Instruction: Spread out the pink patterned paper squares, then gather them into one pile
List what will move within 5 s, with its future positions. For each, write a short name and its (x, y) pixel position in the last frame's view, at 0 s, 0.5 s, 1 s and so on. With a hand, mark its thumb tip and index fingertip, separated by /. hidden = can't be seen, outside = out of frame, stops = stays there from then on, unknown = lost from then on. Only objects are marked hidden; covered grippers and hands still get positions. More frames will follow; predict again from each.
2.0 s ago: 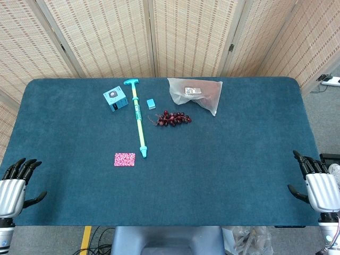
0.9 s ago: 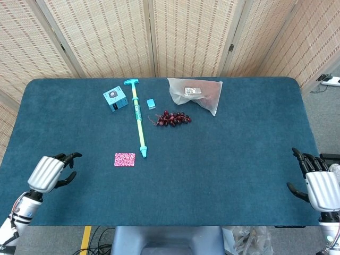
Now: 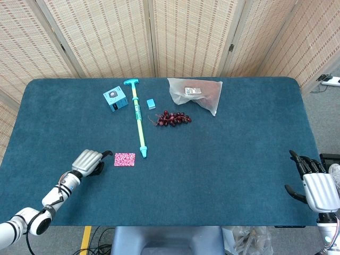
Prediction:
pink patterned paper square: (125, 159) (125, 159) (117, 163) (114, 163) (114, 163) (112, 163) (104, 164) (101, 165) hidden hidden (99, 166)
pink patterned paper square: (125, 159) (125, 159) (118, 162) (116, 163) (116, 163) (116, 163) (116, 163) (116, 163) (116, 163) (118, 166) (120, 175)
left robot hand: (103, 163)/(113, 155) (114, 166)/(123, 157) (107, 168)/(116, 160) (93, 168)/(102, 159) (104, 169)/(113, 161) (104, 170)/(113, 161) (95, 170)/(103, 161) (91, 168)/(100, 159) (105, 168)/(114, 159) (112, 172)/(121, 163) (114, 180)/(123, 172)
right robot hand: (285, 185)/(290, 151) (285, 185)/(290, 151) (286, 186)/(292, 151) (288, 187)/(294, 153) (290, 188)/(297, 153) (292, 188)/(299, 153) (293, 188)/(300, 153) (294, 188)/(302, 153) (295, 188)/(304, 153) (296, 188)/(305, 154) (298, 188)/(307, 154)

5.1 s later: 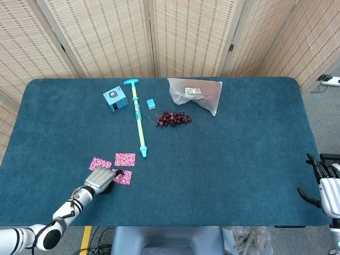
pink patterned paper square: (125, 159) (125, 159) (125, 159) (125, 159) (125, 159) (125, 159) (124, 160) (123, 160) (113, 162) (103, 168) (99, 165)
left robot hand: (114, 182)/(123, 174) (112, 170)/(120, 159) (112, 170)/(119, 153) (117, 169)/(122, 151) (120, 168)/(124, 151) (121, 168)/(125, 152) (121, 167)/(125, 153) (121, 167)/(123, 154) (107, 168)/(112, 155) (98, 174)/(103, 162) (92, 172)/(98, 159)

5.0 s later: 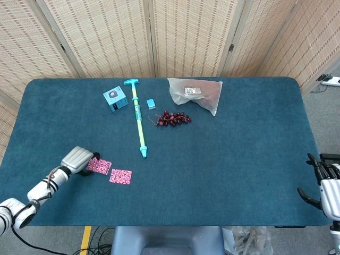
left robot hand: (92, 172)/(98, 159) (93, 171)/(101, 158) (95, 171)/(102, 157) (102, 176)/(109, 158) (113, 182)/(119, 165) (116, 183)/(123, 169) (116, 184)/(123, 170) (117, 184)/(123, 170) (116, 184)/(123, 170) (116, 183)/(122, 169) (113, 181)/(120, 167)

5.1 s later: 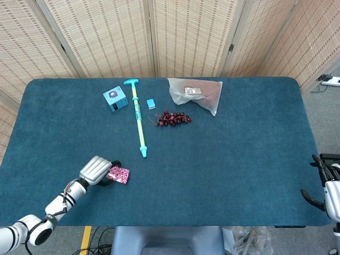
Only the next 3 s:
pink patterned paper square: (117, 174) (107, 168) (102, 167) (100, 166) stops
left robot hand: (113, 180)/(120, 167) (102, 174)/(109, 161) (97, 173)/(104, 159) (95, 171)/(102, 158) (93, 170)/(102, 156) (93, 169)/(103, 152) (79, 157)/(82, 136)

